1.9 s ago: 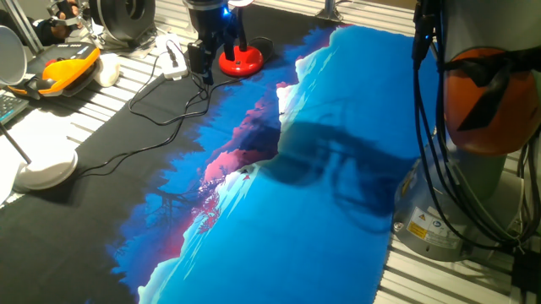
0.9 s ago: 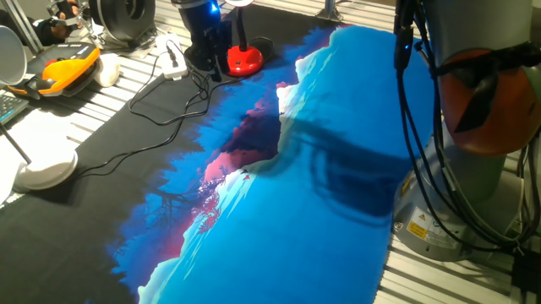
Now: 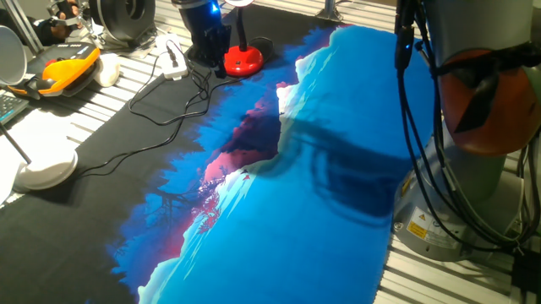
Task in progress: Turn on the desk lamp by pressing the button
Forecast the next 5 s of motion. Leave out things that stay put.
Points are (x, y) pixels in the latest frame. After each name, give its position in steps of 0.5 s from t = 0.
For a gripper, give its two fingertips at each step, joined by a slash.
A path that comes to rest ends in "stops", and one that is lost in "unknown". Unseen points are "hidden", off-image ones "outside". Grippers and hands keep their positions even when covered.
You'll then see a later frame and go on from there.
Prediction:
gripper: (221, 76)/(221, 76) (221, 76)/(221, 76) (221, 76)/(221, 76) (221, 76)/(221, 76) (221, 76)/(221, 76) (221, 76)/(221, 76) (220, 74)/(220, 74) (215, 66)/(215, 66) (217, 62)/(217, 62) stops

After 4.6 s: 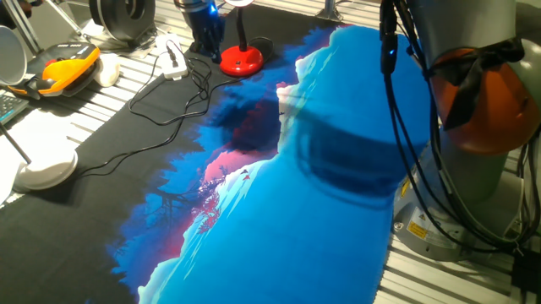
gripper: (218, 62)/(218, 62) (218, 62)/(218, 62) (218, 62)/(218, 62) (223, 52)/(223, 52) (226, 52)/(226, 52) (225, 51)/(225, 51) (226, 51)/(226, 51) (226, 52)/(226, 52) (231, 55)/(231, 55) (234, 56)/(234, 56) (235, 58)/(235, 58)

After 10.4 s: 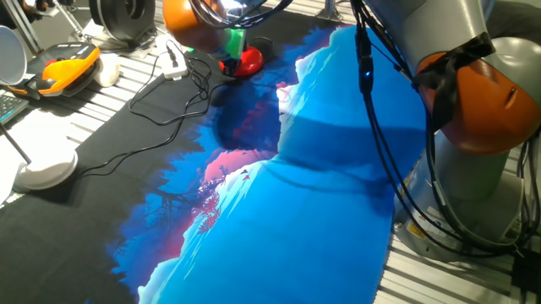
gripper: (240, 64)/(240, 64) (240, 60)/(240, 60) (240, 60)/(240, 60) (237, 63)/(237, 63) (235, 69)/(235, 69) (233, 73)/(233, 73) (233, 77)/(233, 77) stops

